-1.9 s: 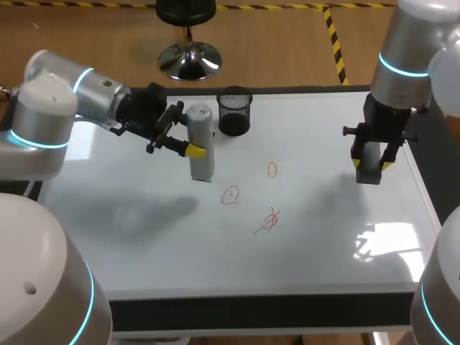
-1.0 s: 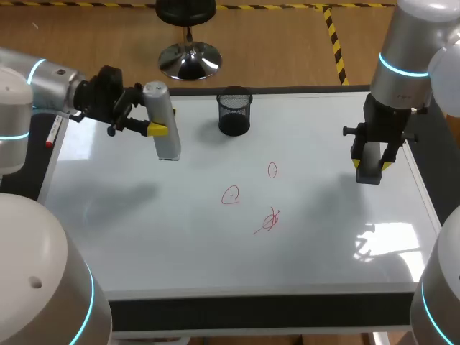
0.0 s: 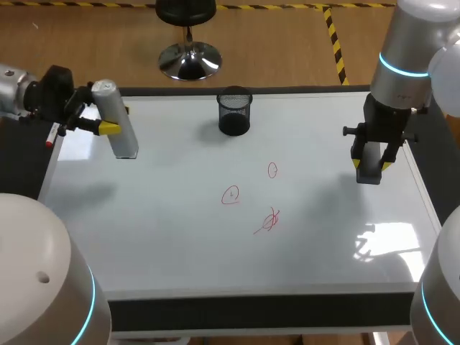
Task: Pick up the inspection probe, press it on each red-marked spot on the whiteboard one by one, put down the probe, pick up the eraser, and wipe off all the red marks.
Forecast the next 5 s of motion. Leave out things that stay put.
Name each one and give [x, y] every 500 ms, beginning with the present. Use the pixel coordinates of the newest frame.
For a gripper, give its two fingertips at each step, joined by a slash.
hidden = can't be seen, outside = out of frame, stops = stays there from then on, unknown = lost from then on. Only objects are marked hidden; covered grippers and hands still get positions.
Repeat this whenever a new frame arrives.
dark whiteboard eraser: [369, 161] [368, 161] [368, 161] [367, 162] [339, 165] [312, 167] [284, 170] [258, 174] [232, 177] [213, 182] [207, 190]
robot's right gripper: [358, 168]/[377, 170] [358, 168]/[377, 170] [358, 168]/[377, 170] [355, 168]/[375, 170] [332, 172]/[352, 175] [302, 171]/[322, 175] [273, 173]/[292, 177] [243, 177]/[263, 180] [212, 183]/[232, 185] [205, 184]/[225, 187] [201, 185]/[220, 188]

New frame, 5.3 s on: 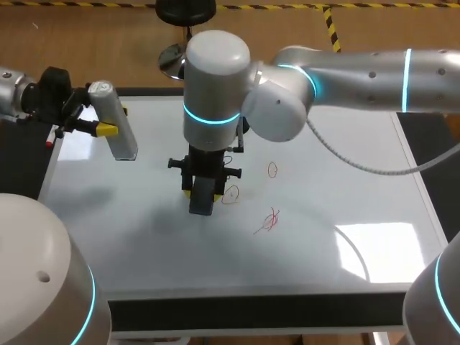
dark whiteboard eraser: [203, 194] [202, 196] [206, 197] [212, 193] [219, 187] [225, 182] [213, 184] [215, 188] [229, 190] [239, 192] [241, 189]
robot's right gripper: [193, 196]/[212, 199] [191, 199]/[210, 202] [195, 201]/[214, 204] [210, 200]/[228, 205] [228, 198]/[246, 204] [214, 188]/[233, 192] [198, 192]/[217, 194] [204, 194]/[223, 197] [219, 196]/[237, 201] [231, 197]/[249, 202] [226, 193]/[245, 197]

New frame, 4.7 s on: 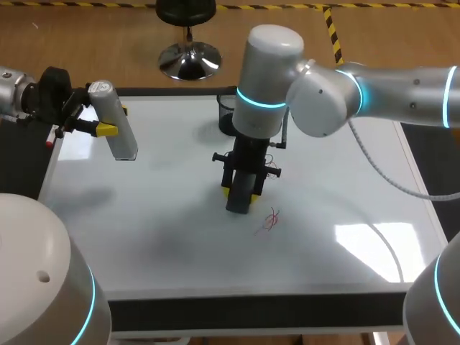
grey inspection probe: [114, 121] [114, 121] [114, 121] [114, 121] [114, 121] [114, 121] [114, 121] [114, 121] [114, 121] [114, 121] [113, 131]
dark whiteboard eraser: [241, 192] [241, 188] [236, 187] [241, 190] [261, 201] [289, 209] [315, 205] [336, 200] stops
robot's left gripper: [126, 111]/[118, 127] [126, 111]/[118, 127] [126, 111]/[118, 127] [126, 111]/[118, 127] [126, 111]/[118, 127] [126, 111]/[118, 127] [126, 111]/[118, 127] [126, 111]/[118, 127] [126, 111]/[118, 127] [126, 111]/[118, 127] [127, 121]/[118, 137]
robot's right gripper: [230, 197]/[248, 202] [230, 194]/[250, 197] [226, 193]/[246, 196] [230, 196]/[250, 200] [249, 208]/[270, 210] [277, 217]/[298, 221] [306, 216]/[327, 219] [324, 208]/[345, 211] stops

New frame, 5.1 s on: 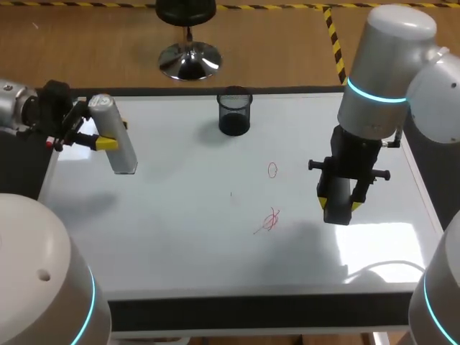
grey inspection probe: [113, 134] [125, 151] [149, 168] [180, 184] [213, 198] [239, 205] [253, 205] [263, 202] [269, 197] [272, 193] [273, 193]
robot's left gripper: [126, 126]/[117, 141] [134, 143]/[124, 161] [161, 157]/[152, 176] [194, 175]/[185, 194] [228, 189]/[219, 209] [254, 196]/[245, 216] [268, 197]/[260, 215] [278, 195]/[271, 213] [283, 189]/[277, 207] [286, 185]/[280, 203] [287, 187]/[281, 205]

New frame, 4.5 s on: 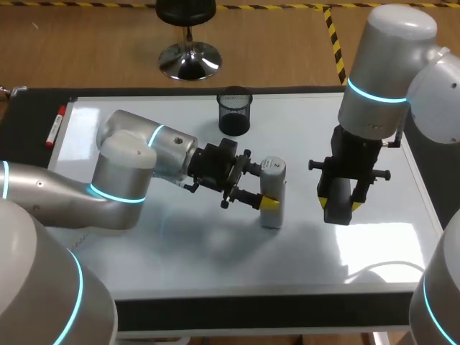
grey inspection probe: [272, 193] [273, 193] [274, 194] [275, 195] [275, 195] [275, 195] [275, 195] [273, 194] [275, 187] [270, 177] [252, 168]
robot's left gripper: [286, 185]/[280, 202] [287, 187]/[281, 205] [288, 189]/[282, 207] [288, 189]/[282, 207] [288, 189]/[282, 207] [288, 189]/[282, 207] [288, 189]/[282, 207] [287, 187]/[281, 205] [288, 182]/[282, 200] [289, 166]/[284, 185] [279, 162]/[274, 180]

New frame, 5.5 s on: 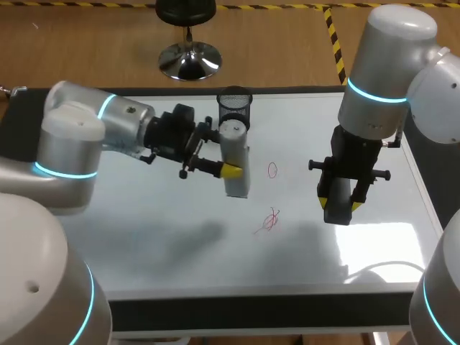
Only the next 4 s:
grey inspection probe: [235, 159] [213, 153] [191, 148] [170, 142] stops
dark whiteboard eraser: [338, 199] [338, 199] [338, 199] [338, 199] [338, 199] [338, 199] [327, 198] [303, 200] [275, 206]
robot's left gripper: [249, 150]/[243, 168] [215, 141]/[209, 160] [189, 134]/[183, 153] [183, 133]/[176, 150] stops
robot's right gripper: [325, 208]/[346, 211] [325, 208]/[346, 211] [325, 208]/[346, 211] [325, 208]/[346, 211] [325, 208]/[346, 211] [325, 208]/[346, 211] [314, 207]/[336, 210] [292, 208]/[313, 210] [265, 214]/[286, 216]

